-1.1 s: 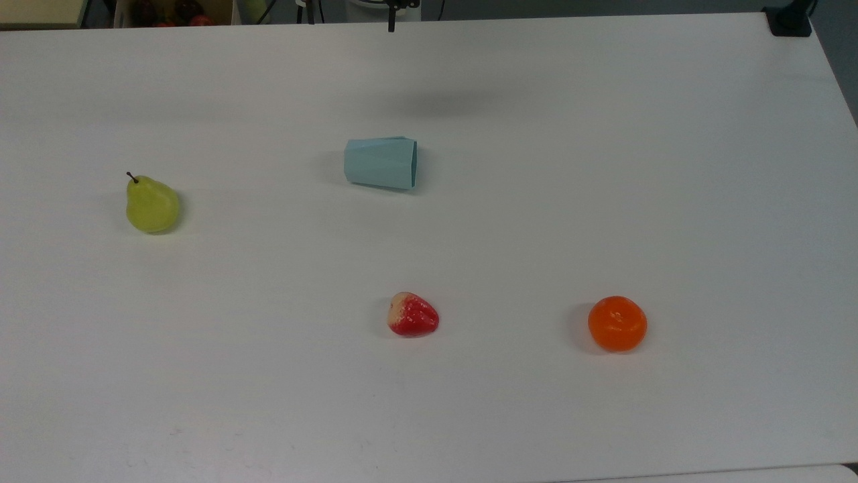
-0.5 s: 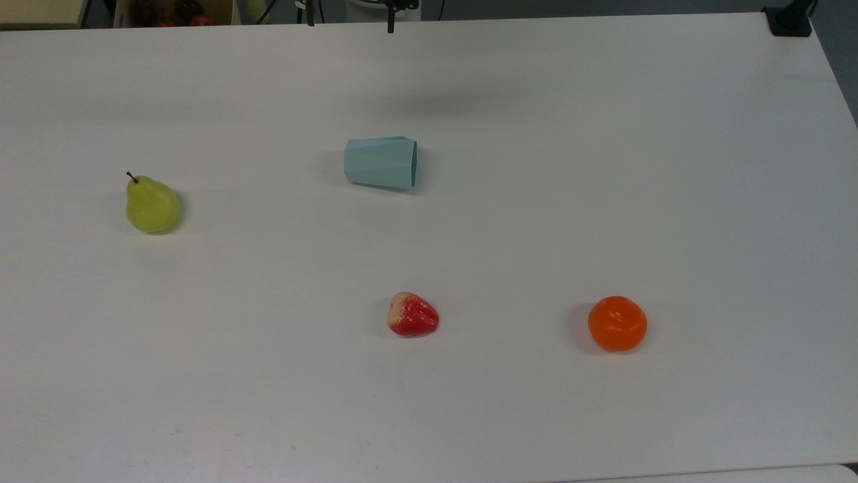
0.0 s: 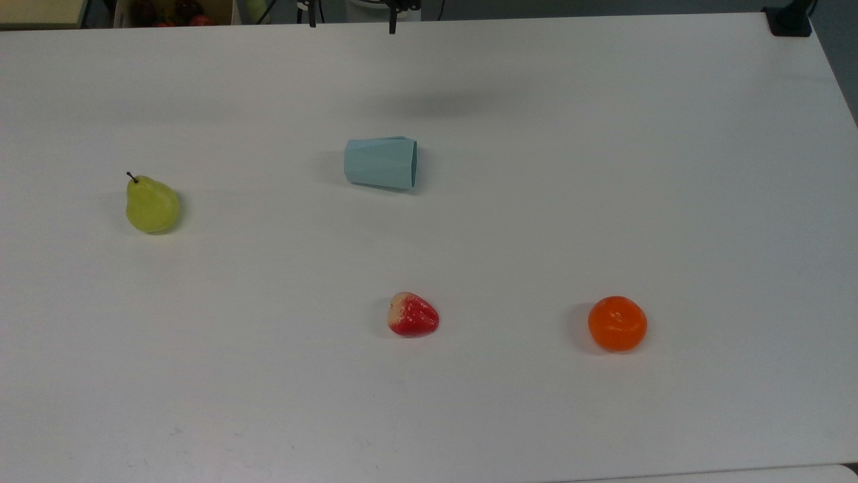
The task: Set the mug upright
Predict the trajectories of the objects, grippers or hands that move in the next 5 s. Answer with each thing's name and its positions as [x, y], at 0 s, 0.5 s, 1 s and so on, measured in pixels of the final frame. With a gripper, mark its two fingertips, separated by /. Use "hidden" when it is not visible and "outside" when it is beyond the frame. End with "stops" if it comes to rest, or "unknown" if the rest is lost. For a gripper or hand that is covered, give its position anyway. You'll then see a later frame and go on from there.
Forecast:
light blue faceted mug: [381, 162] [381, 162] [381, 162] [381, 162] [379, 163] [378, 159] [381, 152] [431, 169] [464, 178] [457, 176] [457, 176]
black two-finger gripper: [312, 27]/[391, 34] [353, 42]/[426, 54] [384, 90]/[443, 105] [388, 138]/[434, 157] [369, 152]/[404, 166] [362, 151]/[384, 158] [355, 145]/[375, 150] [402, 174]/[419, 172] [436, 195]/[452, 187] [409, 184]/[465, 168] [369, 108]/[440, 100]

